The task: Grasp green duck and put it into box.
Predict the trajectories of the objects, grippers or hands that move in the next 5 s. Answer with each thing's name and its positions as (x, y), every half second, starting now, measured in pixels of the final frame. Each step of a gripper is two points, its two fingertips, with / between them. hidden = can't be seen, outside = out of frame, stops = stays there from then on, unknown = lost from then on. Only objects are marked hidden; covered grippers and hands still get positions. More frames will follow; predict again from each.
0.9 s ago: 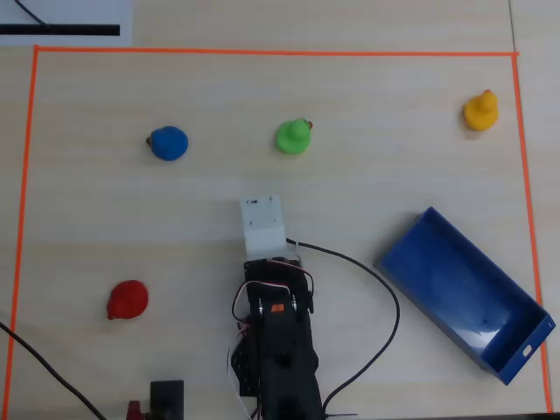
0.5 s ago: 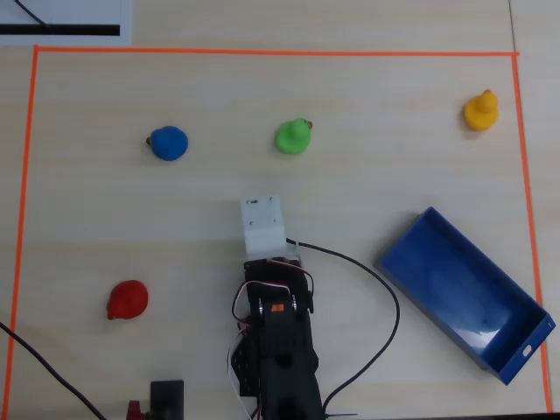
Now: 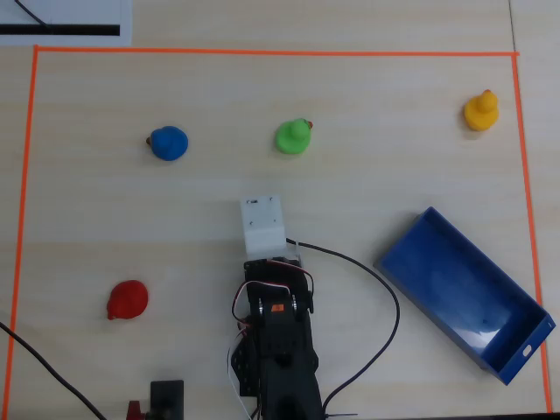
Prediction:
gripper: (261, 264)/(262, 264) (261, 264)/(262, 264) (261, 264)/(264, 264) (262, 263)/(262, 263) (266, 145)/(283, 149) (298, 80)/(330, 90) (302, 127)/(333, 135) (299, 141)/(330, 148) (299, 140)/(329, 147) (303, 128)/(318, 132) (333, 120)/(340, 122)

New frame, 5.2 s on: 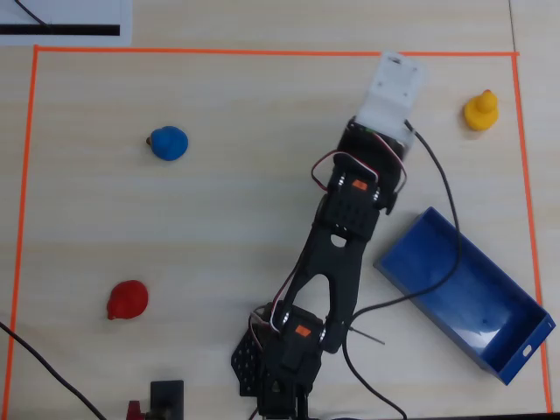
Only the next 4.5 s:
gripper: (374, 121)/(380, 125) (467, 247)/(470, 253) (448, 279)/(451, 284) (450, 283)/(461, 302) (472, 233)/(482, 250) (273, 160)/(273, 160) (264, 252)/(264, 252) (263, 263)/(263, 263) stops

